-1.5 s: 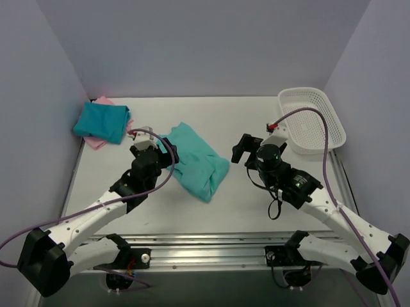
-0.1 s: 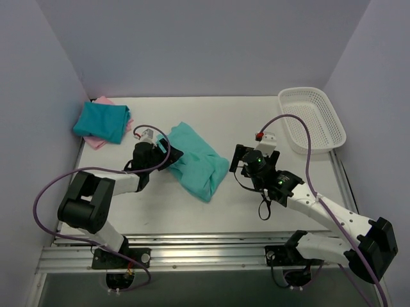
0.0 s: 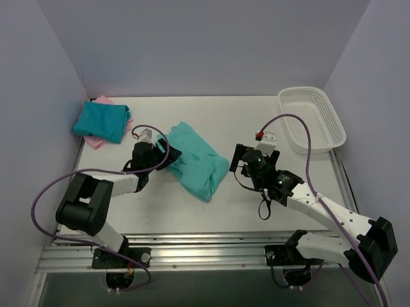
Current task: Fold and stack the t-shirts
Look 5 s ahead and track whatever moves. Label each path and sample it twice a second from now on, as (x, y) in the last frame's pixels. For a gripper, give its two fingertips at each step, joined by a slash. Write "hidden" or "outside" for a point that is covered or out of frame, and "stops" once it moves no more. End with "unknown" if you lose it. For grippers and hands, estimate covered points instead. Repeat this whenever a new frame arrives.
turquoise t-shirt: (195, 161) (195, 161) (195, 161) (194, 161) (179, 135) (160, 101) (171, 141) (181, 162) (181, 162) (180, 161) (183, 163)
robot's left gripper: (170, 159)/(181, 152) (145, 153)/(159, 145) (150, 164)/(162, 157) (158, 159)/(158, 159) (160, 139)/(160, 139) (148, 11)/(148, 11) (183, 78)/(183, 78) (174, 120)/(174, 120) (169, 119)/(169, 119) (167, 120)/(167, 120) (165, 120)/(165, 120)
robot's right gripper: (234, 160)/(258, 164) (234, 160)/(259, 164) (234, 160)/(259, 164) (235, 161)/(259, 165) (234, 160)/(259, 165) (238, 159)/(262, 164) (240, 159)/(264, 164) (205, 179)/(229, 178) (190, 194)/(213, 192) (189, 189)/(200, 188) (206, 190)/(207, 190)

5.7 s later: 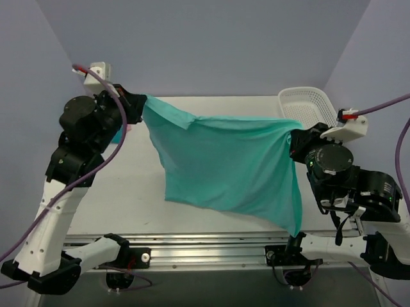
turquoise t-shirt: (227, 163) (208, 155) (202, 172) (204, 196) (208, 190) (213, 174) (213, 174) (213, 174) (213, 174) (211, 169) (209, 160)
robot's left gripper: (145, 95)/(145, 95) (115, 111)/(115, 111) (68, 144)/(68, 144) (151, 102)/(151, 102) (166, 107)/(180, 102) (145, 93)/(161, 86) (152, 127)/(168, 121) (173, 128)/(174, 127) (171, 124)/(172, 124) (174, 129)/(174, 129) (170, 119)/(170, 119)
robot's right gripper: (290, 130)/(292, 130) (289, 123)/(290, 123) (351, 127)/(351, 126) (281, 129)/(282, 130) (264, 125)/(281, 133) (261, 98)/(281, 109) (269, 136)/(275, 139) (262, 129)/(263, 130) (270, 130)/(271, 131) (270, 128)/(271, 129) (268, 120)/(269, 121)

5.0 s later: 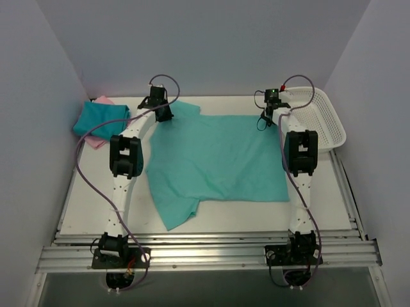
turquoise t-shirt: (209, 160) (203, 154) stops
robot's left gripper: (170, 119)/(170, 119) (153, 116)/(168, 111) (122, 88)/(141, 80) (160, 181)/(181, 178) (177, 185)/(196, 187) (163, 190)/(183, 183) (152, 217)/(171, 205) (153, 223)/(171, 211) (154, 226)/(170, 214) (155, 227)/(168, 216) (162, 220)/(167, 217)
robot's right gripper: (268, 120)/(269, 121) (258, 107)/(270, 115) (270, 84)/(286, 94) (252, 158)/(274, 168) (248, 163)/(269, 172) (265, 163)/(284, 177) (272, 168)/(290, 184) (264, 182)/(281, 195) (266, 179)/(274, 185) (268, 181)/(271, 184) (268, 183)/(269, 184)

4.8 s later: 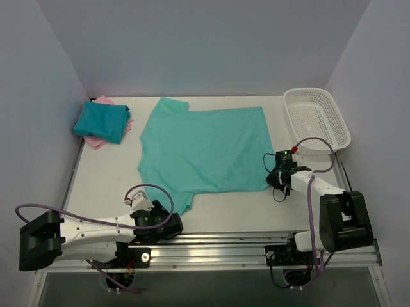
turquoise t-shirt: (201, 153) (201, 155) (203, 157) (204, 152) (204, 147) (204, 144) stops
robot's left gripper: (159, 223)/(169, 215) (161, 222)/(161, 222) (159, 208)/(159, 208) (151, 188)/(151, 188) (157, 161)/(157, 161) (161, 143)/(161, 143) (151, 128)/(165, 118) (139, 110)/(154, 100) (137, 133)/(154, 124) (171, 147)/(187, 140) (179, 163)/(191, 155)
robot's right gripper: (268, 183)/(269, 184) (269, 184)/(270, 185) (272, 186)/(273, 187) (273, 178)/(274, 179) (271, 163)/(272, 164) (266, 152)/(267, 152) (261, 147)/(262, 147) (260, 146)/(276, 158) (269, 120)/(284, 135) (237, 131)/(256, 142) (244, 133)/(264, 145)

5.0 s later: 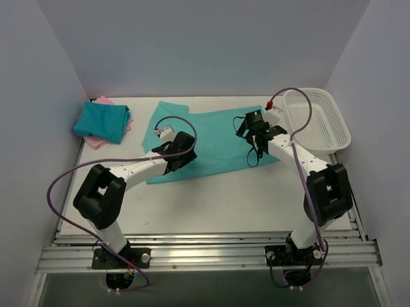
robot's left gripper: (179, 163)/(191, 155) (184, 161)/(195, 154) (188, 152)/(199, 145) (186, 127)/(197, 120) (170, 128)/(181, 121) (179, 166)/(179, 166) (184, 158)/(184, 158) (183, 153)/(183, 153) (180, 143)/(180, 143) (181, 139)/(181, 139) (169, 126)/(185, 117)
robot's right gripper: (244, 134)/(263, 145) (247, 134)/(267, 145) (247, 133)/(268, 144) (252, 134)/(272, 145) stops

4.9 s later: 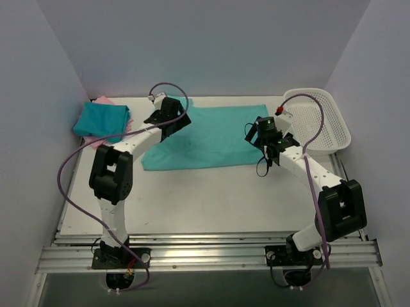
robot's left gripper: (170, 129)/(186, 121) (145, 85)/(163, 80) (134, 105)/(147, 97) (149, 105)/(161, 97) (158, 107)/(167, 101) (163, 106)/(163, 106) (160, 108)/(160, 108) (160, 108)/(160, 108) (160, 108)/(160, 108) (160, 108)/(160, 108) (160, 104)/(160, 104)
robot's right gripper: (252, 136)/(272, 147) (246, 136)/(265, 147) (245, 128)/(265, 138) (246, 130)/(266, 138) (244, 133)/(264, 141) (241, 134)/(261, 142) (249, 103)/(267, 111) (260, 108)/(275, 116) (256, 101)/(267, 108) (258, 105)/(259, 105) (259, 105)/(260, 105)

